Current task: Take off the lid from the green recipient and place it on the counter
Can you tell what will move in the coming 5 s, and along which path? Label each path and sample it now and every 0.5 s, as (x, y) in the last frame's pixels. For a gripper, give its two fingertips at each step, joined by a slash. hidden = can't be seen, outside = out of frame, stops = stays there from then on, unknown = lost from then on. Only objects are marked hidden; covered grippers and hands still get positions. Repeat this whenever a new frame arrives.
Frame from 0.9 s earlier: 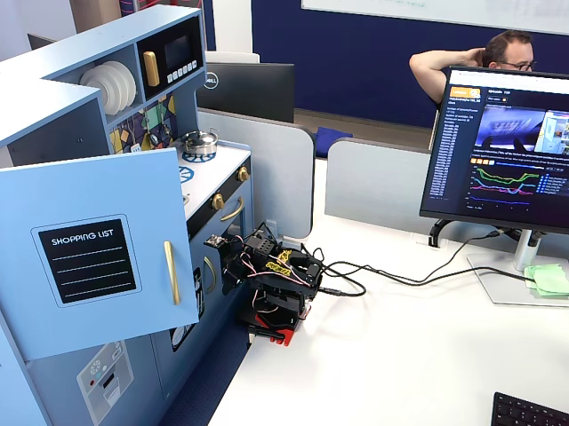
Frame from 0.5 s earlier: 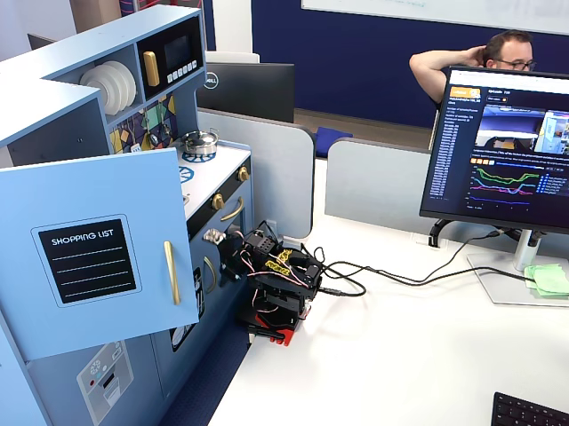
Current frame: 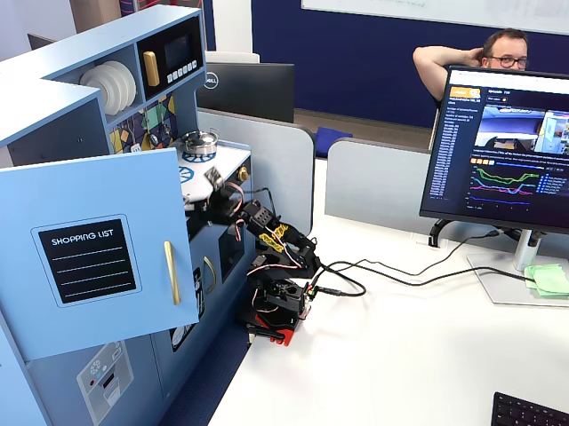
green lid: hidden hidden hidden hidden hidden (175, 140) (175, 166) (176, 175) stops
black robot gripper: (184, 241)/(172, 220) (164, 196)/(164, 173) (157, 185)/(159, 169) (157, 178)/(159, 173) (166, 165)/(167, 160) (183, 152)/(184, 147) (187, 172)/(188, 167) (186, 182)/(191, 173) (188, 186)/(196, 176) (208, 235)/(207, 229) (215, 286)/(213, 282)

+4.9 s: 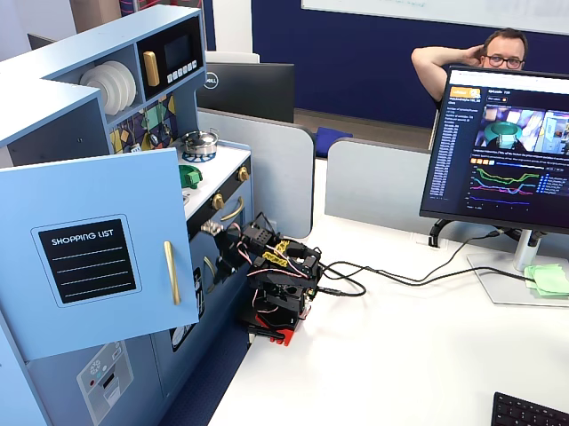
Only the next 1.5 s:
black robot gripper: (214, 285)/(212, 281) (218, 288)/(216, 285) (221, 292)/(219, 289) (224, 296)/(222, 293)

